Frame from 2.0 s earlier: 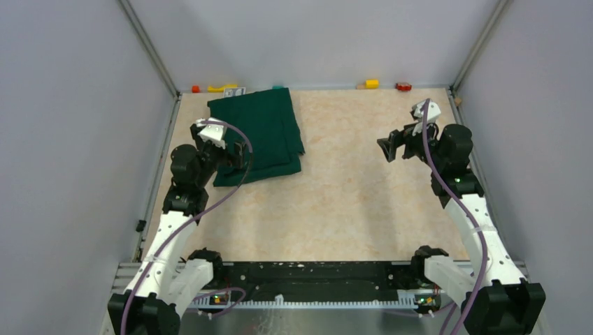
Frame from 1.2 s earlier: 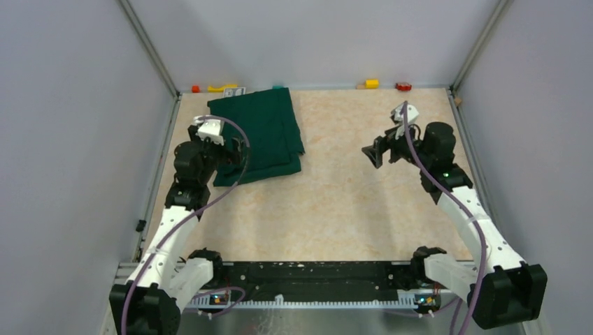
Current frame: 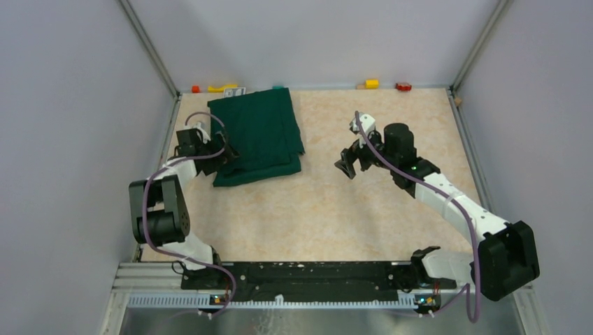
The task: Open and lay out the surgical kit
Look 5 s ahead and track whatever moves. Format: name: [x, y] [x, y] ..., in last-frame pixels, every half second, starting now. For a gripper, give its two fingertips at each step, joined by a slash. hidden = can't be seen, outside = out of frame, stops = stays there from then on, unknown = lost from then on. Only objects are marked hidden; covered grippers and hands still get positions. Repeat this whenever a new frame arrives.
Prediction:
dark green surgical drape: [256, 137] [273, 135] [283, 134] [284, 134] [284, 134] [288, 137] [315, 151] [326, 157] stops
robot's left gripper: [223, 167]/[240, 156] [269, 177]/[284, 170] [286, 163]/[301, 169] [234, 122]/[254, 123] [232, 116]/[248, 110] [245, 137]/[257, 131] [270, 158]/[284, 159] [277, 169]/[290, 171] [271, 131]/[290, 142] [357, 153]/[366, 174] [374, 171]/[380, 185]
robot's right gripper: [335, 162]/[352, 144] [339, 160]/[357, 142] [342, 155]/[363, 140] [326, 140]/[348, 133] [316, 149]/[335, 149] [317, 150]/[333, 151] [345, 164]/[363, 162] [355, 166]/[373, 163] [377, 142]/[398, 139] [418, 135]/[438, 142] [415, 138]/[434, 145]

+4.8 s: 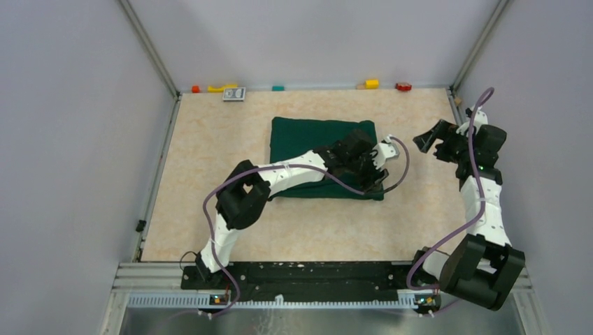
dark green surgical drape: [326, 157] [326, 157] [326, 157] [326, 157] [326, 157] [322, 158] [301, 160] [281, 162] [272, 163] stops
robot's left gripper: [372, 172]/[379, 188] [374, 175]/[379, 186] [377, 180]/[379, 185] [377, 180]/[378, 181] [376, 179]/[376, 179] [284, 112]/[284, 112] [136, 176]/[166, 174] [160, 156]/[191, 157] [173, 151]/[204, 152] [176, 148]/[207, 149] [178, 145]/[207, 147]
robot's right gripper: [417, 137]/[436, 144] [415, 138]/[433, 144] [414, 138]/[433, 144] [413, 139]/[431, 145] [414, 139]/[432, 145] [414, 139]/[432, 145] [394, 142]/[412, 143] [304, 180]/[317, 160] [277, 195]/[286, 177] [267, 193]/[276, 179] [269, 185]/[273, 179]

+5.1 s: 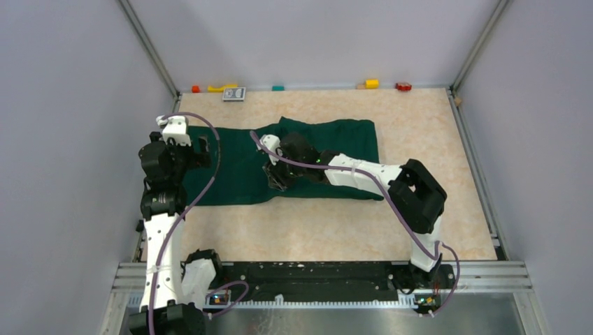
dark green surgical drape: [272, 163] [272, 163] [274, 162] [299, 151] [321, 163] stops
robot's left gripper: [178, 145]/[207, 146] [179, 145]/[208, 146] [181, 143]/[210, 144] [183, 131]/[212, 135] [192, 143]/[219, 149] [196, 143]/[222, 149] [196, 144]/[221, 149] [201, 144]/[225, 149] [242, 118]/[257, 127] [267, 120]/[275, 124] [274, 125]/[278, 128]
robot's right gripper: [269, 185]/[273, 179] [269, 186]/[274, 180] [277, 175]/[277, 175] [442, 119]/[442, 119] [464, 179]/[487, 177] [441, 173]/[458, 168] [459, 177]/[472, 171] [475, 175]/[489, 169] [427, 152]/[444, 142] [405, 156]/[421, 147] [401, 159]/[417, 150]

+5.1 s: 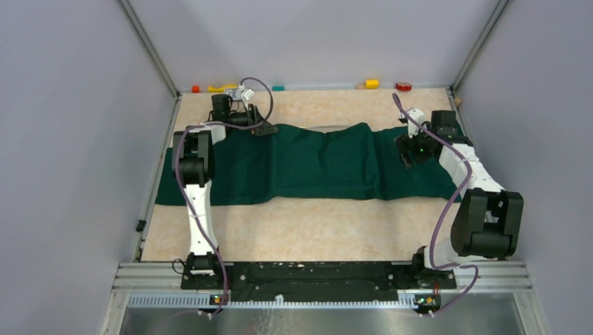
robot's left gripper: [274, 127]/[278, 129] [274, 126]/[277, 129] [275, 129]/[275, 129] [276, 127]/[276, 127] [278, 140]/[278, 140] [269, 169]/[269, 169] [267, 171]/[267, 171] [267, 173]/[267, 173] [267, 173]/[267, 173] [265, 172]/[265, 172] [262, 170]/[262, 170]
robot's right gripper: [401, 159]/[417, 150] [400, 161]/[417, 152] [400, 161]/[416, 153] [398, 158]/[414, 149] [378, 130]/[392, 118] [356, 135]/[366, 120] [348, 139]/[351, 121] [347, 138]/[348, 121] [345, 136]/[345, 119] [345, 132]/[345, 130] [351, 139]/[351, 139]

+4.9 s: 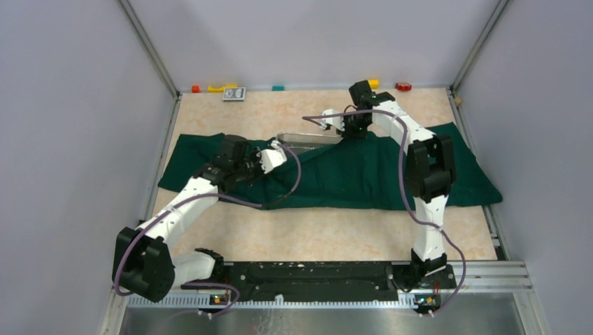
dark green surgical drape: [330, 172] [330, 172] [330, 172] [330, 173] [329, 176] [327, 183] [326, 189] [324, 196] [321, 201] stops
robot's left gripper: [262, 170]/[262, 170] [262, 170]/[262, 170] [262, 168]/[262, 168] [261, 169]/[261, 169] [258, 184]/[258, 184] [244, 215]/[244, 215] [240, 231]/[240, 232] [224, 222]/[227, 242] [228, 168]/[243, 187] [227, 153]/[245, 163] [247, 152]/[264, 158]
robot's right gripper: [350, 138]/[350, 138] [352, 135]/[352, 132] [352, 133]/[352, 133] [356, 132]/[356, 132] [369, 160]/[369, 160] [371, 204]/[371, 204] [377, 228]/[377, 228] [393, 244]/[393, 224] [399, 174]/[413, 161] [406, 159]/[420, 153] [401, 159]/[412, 155]

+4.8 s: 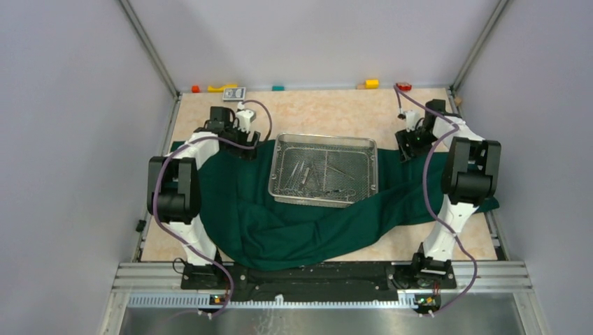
dark green surgical drape: [321, 201] [321, 201] [321, 200] [321, 195] [319, 186] [318, 178] stops
metal mesh tray with instruments: [323, 169] [323, 169] [323, 169] [323, 166] [321, 157] [320, 149] stops
robot's left gripper: [240, 151]/[258, 158] [257, 155]/[271, 161] [266, 158]/[266, 158] [265, 152]/[265, 152] [262, 142]/[262, 142] [253, 137]/[261, 137] [221, 138]/[242, 142] [222, 162]/[241, 167] [225, 172]/[239, 175] [231, 174]/[232, 174] [227, 170]/[227, 170]
robot's right gripper: [401, 161]/[413, 157] [401, 159]/[410, 157] [404, 155]/[406, 154] [403, 143]/[403, 143] [397, 127]/[397, 127] [395, 122]/[405, 120] [402, 117]/[418, 112] [398, 140]/[414, 134] stops

